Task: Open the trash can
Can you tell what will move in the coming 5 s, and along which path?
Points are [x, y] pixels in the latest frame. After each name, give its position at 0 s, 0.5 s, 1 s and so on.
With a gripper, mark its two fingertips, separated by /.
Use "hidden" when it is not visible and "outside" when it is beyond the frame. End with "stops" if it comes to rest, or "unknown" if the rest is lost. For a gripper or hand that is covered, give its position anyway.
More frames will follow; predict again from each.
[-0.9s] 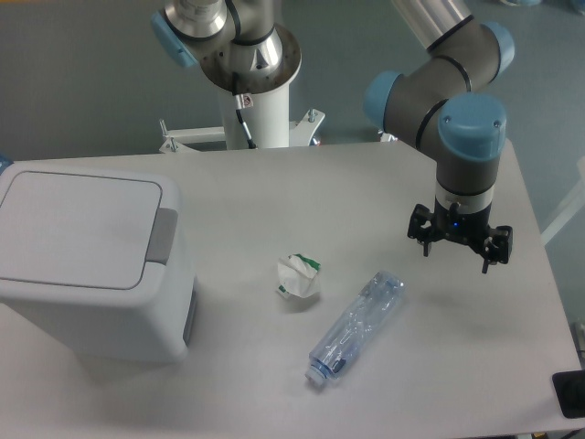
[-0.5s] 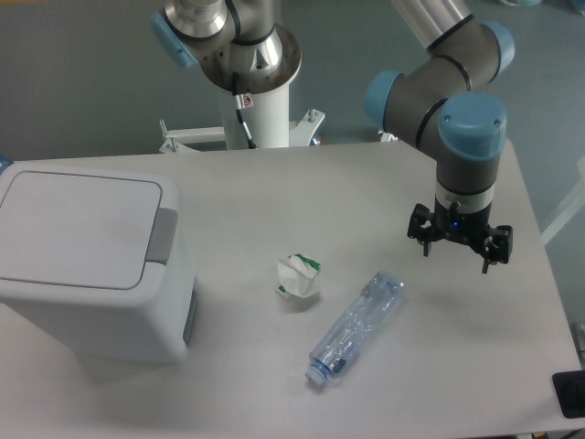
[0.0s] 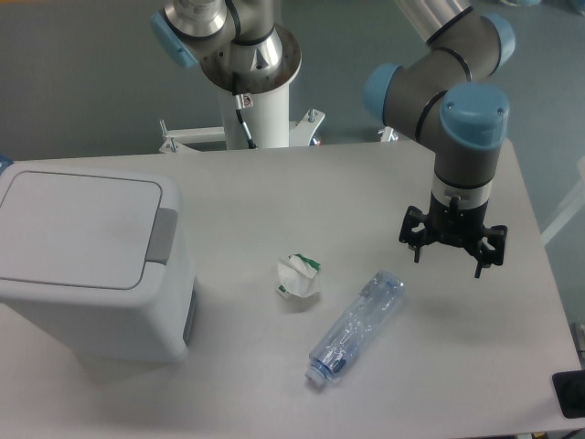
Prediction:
white trash can lid: [78, 230] [78, 230] [78, 230] [78, 230] [78, 230] [78, 230] [78, 230] [8, 188] [12, 190] stops
gripper: [478, 270]/[423, 256] [457, 277]/[398, 272] [407, 311]/[344, 312] [288, 288]/[215, 277] [248, 257]/[178, 244] [233, 256]/[166, 242] [235, 256]/[168, 243] [238, 256]/[172, 244] [251, 262]/[183, 251] [336, 277]/[268, 272] [409, 280]/[349, 279]

